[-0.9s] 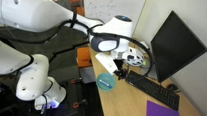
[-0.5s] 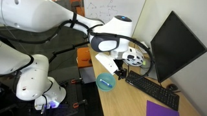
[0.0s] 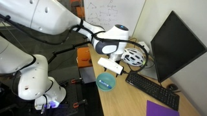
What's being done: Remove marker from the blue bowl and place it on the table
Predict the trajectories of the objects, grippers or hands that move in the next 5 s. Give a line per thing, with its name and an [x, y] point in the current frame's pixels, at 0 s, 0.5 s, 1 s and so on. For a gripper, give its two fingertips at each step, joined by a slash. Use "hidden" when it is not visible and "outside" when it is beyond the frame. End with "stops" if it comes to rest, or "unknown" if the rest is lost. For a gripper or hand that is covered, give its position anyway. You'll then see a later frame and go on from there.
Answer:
blue and white marker: [106, 83] [106, 83] [106, 83] [106, 83] [106, 83] [106, 83] [106, 83] [106, 83] [106, 84] [107, 81] [109, 75]
gripper: [117, 76]/[106, 71] [110, 73]/[100, 72] [108, 73]/[98, 74] [107, 72]/[99, 76] [108, 72]/[101, 77] [107, 73]/[103, 80] [106, 76]/[102, 84] [104, 79]/[100, 86] [104, 82]/[102, 86] [105, 82]/[104, 83] [105, 75]/[104, 77]

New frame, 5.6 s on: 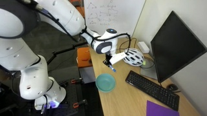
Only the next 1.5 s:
blue and white marker: [111, 67] [113, 67] [116, 67] [117, 67]
gripper: [110, 65]/[109, 66] [117, 66]/[116, 67] [118, 65]/[116, 66] [118, 61]/[112, 64]

